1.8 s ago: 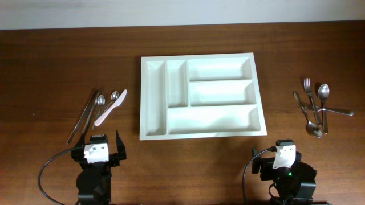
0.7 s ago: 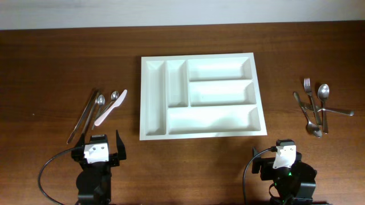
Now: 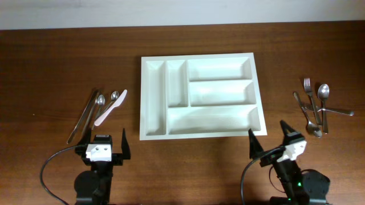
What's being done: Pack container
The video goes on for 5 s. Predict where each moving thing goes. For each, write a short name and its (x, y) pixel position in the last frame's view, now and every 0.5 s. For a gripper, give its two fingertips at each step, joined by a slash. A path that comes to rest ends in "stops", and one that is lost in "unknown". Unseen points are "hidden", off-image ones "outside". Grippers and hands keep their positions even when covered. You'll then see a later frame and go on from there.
metal fork: (312, 100) (312, 100) (312, 100) (312, 100) (314, 101) (318, 102) (320, 103) (320, 103) (322, 102) (320, 103) (320, 82)
metal fork: (329, 110) (329, 110) (329, 110) (329, 110) hidden hidden hidden hidden hidden hidden (338, 116)
large metal spoon: (324, 105) (324, 105) (324, 105) (324, 105) (325, 105) (329, 106) (331, 106) (333, 106) (335, 106) stops
robot's left gripper: (91, 129)/(122, 129) (85, 113)/(119, 115) (83, 76)/(117, 79) (86, 82)/(116, 83) (94, 92)/(122, 92) stops
robot's right gripper: (250, 130)/(279, 122) (262, 107)/(292, 106) (297, 70)/(325, 81) (309, 94)/(334, 98) (306, 109)/(324, 110) (312, 113)/(329, 115) (312, 114)/(328, 117) (313, 111)/(329, 113) (313, 112)/(324, 114) (316, 113)/(317, 113) (315, 98)/(316, 99)

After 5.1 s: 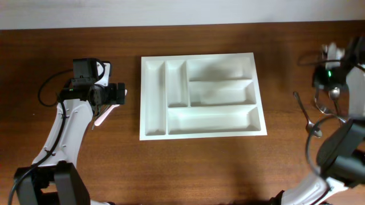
metal fork: (320, 76) (281, 75) (241, 74) (214, 73) stops
robot's right gripper: (315, 80)/(316, 81) (248, 63)/(248, 62) (226, 67)/(226, 66) (218, 72)/(221, 63) (290, 38)/(306, 34) (344, 95)/(351, 106) (331, 116)/(333, 125) (337, 114)/(338, 125) (335, 117)/(336, 127) (332, 110)/(333, 120) (345, 93)/(348, 106)

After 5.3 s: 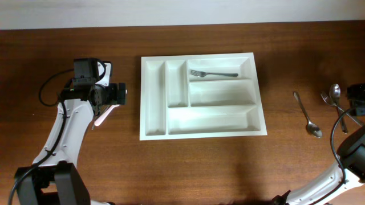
metal fork: (340, 109) (340, 109) (340, 111) (339, 113) (336, 120) (340, 93) (288, 58) (235, 58) (225, 73) (226, 77) (226, 77)
robot's right gripper: (348, 96)/(351, 110) (341, 106)/(344, 118) (347, 109)/(349, 122) (349, 110)/(350, 120) (344, 122)/(344, 125) (344, 114)/(344, 115) (282, 27)/(282, 27) (212, 57)/(212, 56) (211, 75)/(216, 54) (282, 39)/(313, 35) (336, 86)/(360, 99)

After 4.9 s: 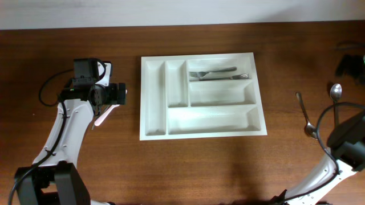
large metal spoon: (336, 105) (336, 105) (336, 105) (336, 105) (326, 86) (314, 61) (284, 53) (221, 81) (217, 94) (217, 100) (217, 100)
robot's right gripper: (337, 75)/(363, 87) (328, 95)/(351, 106) (331, 92)/(352, 99) (327, 100)/(342, 105) (329, 106)/(334, 108) (330, 97)/(330, 98) (258, 45)/(258, 45) (219, 83)/(219, 83) (217, 90)/(216, 88) (240, 72)/(249, 65) (319, 86)/(330, 91)

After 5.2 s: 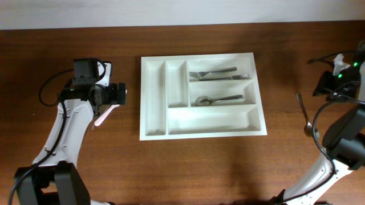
large metal spoon: (307, 119) (307, 119) (310, 117) (293, 83) (260, 64) (220, 88) (222, 96) stops
robot's left gripper: (95, 92)/(122, 92) (95, 92)/(122, 92) (95, 92)/(122, 92) (95, 92)/(122, 92) (95, 92)/(122, 92) (95, 92)/(122, 92) (95, 92)/(122, 92) (108, 97)/(134, 96) (76, 111)/(103, 102) (48, 112)/(76, 108) (57, 111)/(82, 113)
robot's right gripper: (313, 95)/(325, 99) (303, 113)/(313, 115) (308, 122)/(309, 122) (320, 109)/(320, 109) (244, 66)/(244, 66) (219, 97)/(219, 97) (222, 96)/(228, 75) (280, 37)/(310, 37) (323, 40)/(346, 60) (321, 40)/(343, 60) (320, 42)/(342, 61)

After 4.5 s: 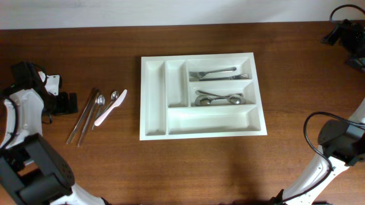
metal tongs: (85, 116) (85, 116) (85, 116) (86, 118) (84, 116) (125, 89) (175, 100) (200, 123) (205, 125) stops
robot's left gripper: (48, 112)/(76, 108) (57, 111)/(82, 113) (67, 116)/(87, 118) (80, 116)/(89, 118) (85, 119)/(85, 119) (110, 69)/(110, 69) (188, 98)/(188, 98) (208, 121)/(208, 121) (191, 96)/(197, 121) (111, 63)/(135, 79) (98, 95)/(120, 98)

